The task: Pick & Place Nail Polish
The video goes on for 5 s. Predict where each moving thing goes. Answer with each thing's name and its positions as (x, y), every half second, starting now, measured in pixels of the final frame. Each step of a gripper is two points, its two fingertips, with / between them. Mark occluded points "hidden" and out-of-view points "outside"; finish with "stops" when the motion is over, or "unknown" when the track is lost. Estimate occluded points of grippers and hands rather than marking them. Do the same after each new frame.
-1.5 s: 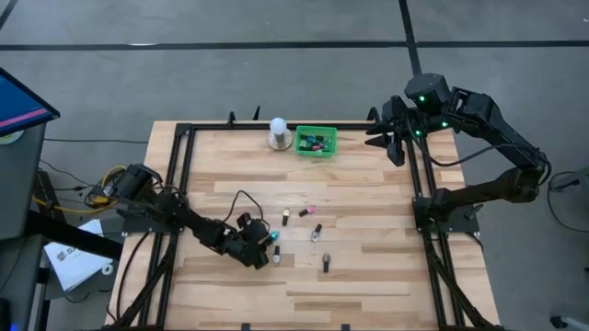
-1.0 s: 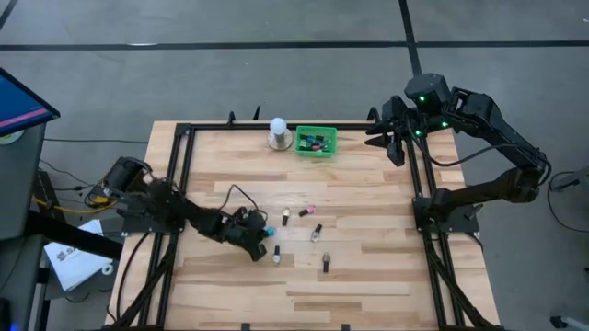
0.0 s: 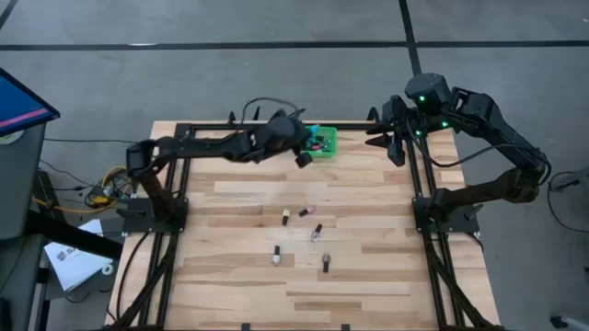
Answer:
teal nail polish bottle: (311, 130) hidden hidden hidden (320, 141) stops
robot's left gripper: (307, 130)/(309, 133) (315, 125)/(316, 128) (317, 134)/(318, 137) (317, 135)/(318, 138) (318, 130)/(320, 140) (292, 166)/(298, 177) (279, 239)/(277, 252) (283, 251)/(276, 261) (284, 252)/(275, 261) (281, 256)/(272, 264) (278, 258)/(273, 263)

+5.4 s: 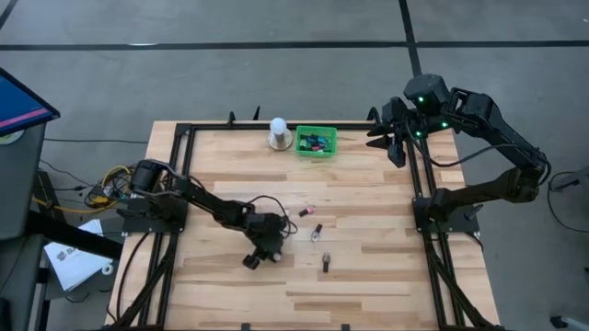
white nail polish bottle: (277, 253) (289, 199) (305, 160) (316, 142) (322, 138) (322, 139) (323, 141) (328, 138) (325, 139) (321, 140) (319, 143)
robot's left gripper: (280, 254)/(276, 260) (294, 197)/(294, 204) (307, 161)/(308, 168) (326, 134)/(329, 140) (324, 132)/(329, 136) (321, 136)/(327, 140) (322, 138)/(327, 142) (334, 137)/(337, 142) (325, 136)/(328, 142) (324, 135)/(326, 141) (321, 141)/(322, 147)

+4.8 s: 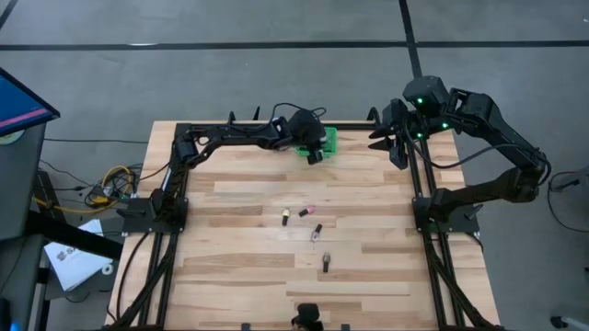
pale yellow nail polish bottle: (285, 217) (285, 217) (285, 217) (285, 217) (285, 217) (285, 217) (288, 217) (289, 211) hidden hidden (292, 118)
robot's left gripper: (323, 136)/(325, 143) (319, 144)/(321, 150) (318, 141)/(321, 150) (317, 136)/(323, 149) (287, 186)/(298, 195) (280, 208)/(292, 215) (280, 214)/(289, 220) (281, 215)/(284, 216) (285, 194)/(287, 195) (276, 137)/(278, 139) (287, 117)/(288, 120)

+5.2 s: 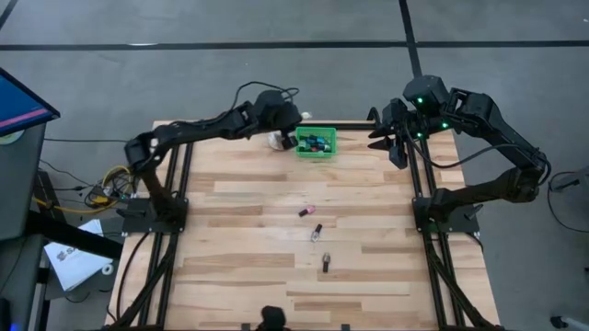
pale yellow nail polish bottle: (302, 117) (313, 129) (317, 141) (318, 143) hidden hidden (306, 143) stops
robot's left gripper: (299, 117)/(300, 120) (311, 127)/(312, 130) (315, 140)/(316, 143) (316, 142)/(316, 144) (315, 140)/(315, 145) (321, 128)/(321, 134) (267, 108)/(269, 115) (223, 150)/(223, 150) (235, 175)/(235, 175) (238, 194)/(238, 194) (230, 194)/(230, 194)
robot's right gripper: (369, 146)/(369, 138) (369, 146)/(369, 138) (369, 146)/(369, 138) (369, 146)/(369, 138) (369, 146)/(369, 138) (363, 153)/(364, 145) (325, 176)/(323, 166) (312, 209)/(308, 198) (311, 215)/(307, 206) (310, 214)/(308, 209) (306, 210)/(305, 205)

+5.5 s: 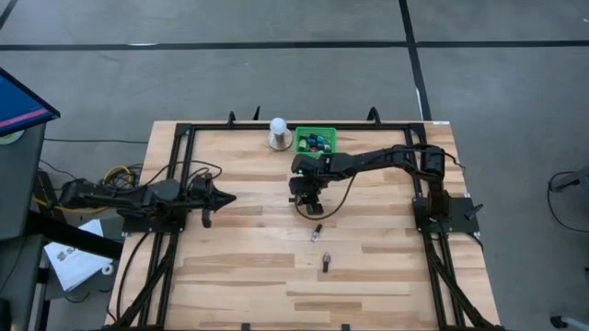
pink nail polish bottle: (296, 200) (302, 157) (308, 144) (311, 146) (312, 144) (313, 143) (313, 143) (313, 143) (313, 143) (313, 143) hidden
clear silvery nail polish bottle: (317, 233) (317, 233) (317, 233) (317, 233) (317, 233) (317, 233) (317, 233) (317, 233) (317, 233) (312, 231) (306, 188)
robot's right gripper: (298, 203)/(297, 198) (296, 172)/(295, 166) (312, 135)/(312, 130) (316, 142)/(317, 137) (318, 148)/(321, 137) (322, 199)/(316, 190) (323, 225)/(314, 215) (321, 230)/(313, 222) (324, 232)/(318, 226) (321, 229)/(319, 227) (306, 198)/(305, 195)

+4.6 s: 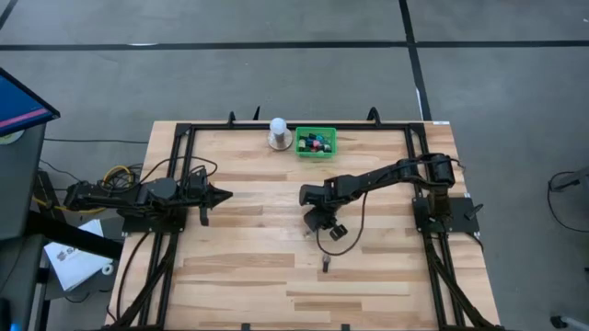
clear silvery nail polish bottle: (311, 230) (305, 177) (319, 145) stops
robot's left gripper: (233, 194)/(233, 194) (233, 194)/(233, 194) (232, 194)/(232, 194) (232, 193)/(232, 193) (232, 193)/(232, 193) (233, 198)/(233, 198) (231, 208)/(231, 208) (228, 215)/(228, 215) stops
robot's right gripper: (318, 226)/(316, 224) (306, 186)/(305, 183) (322, 140)/(322, 138) (326, 145)/(326, 142) (326, 147)/(326, 142) (335, 181)/(340, 173) (322, 241)/(335, 235) (314, 274)/(329, 269) (316, 270)/(329, 264) (322, 270)/(329, 258) (318, 266)/(329, 259)

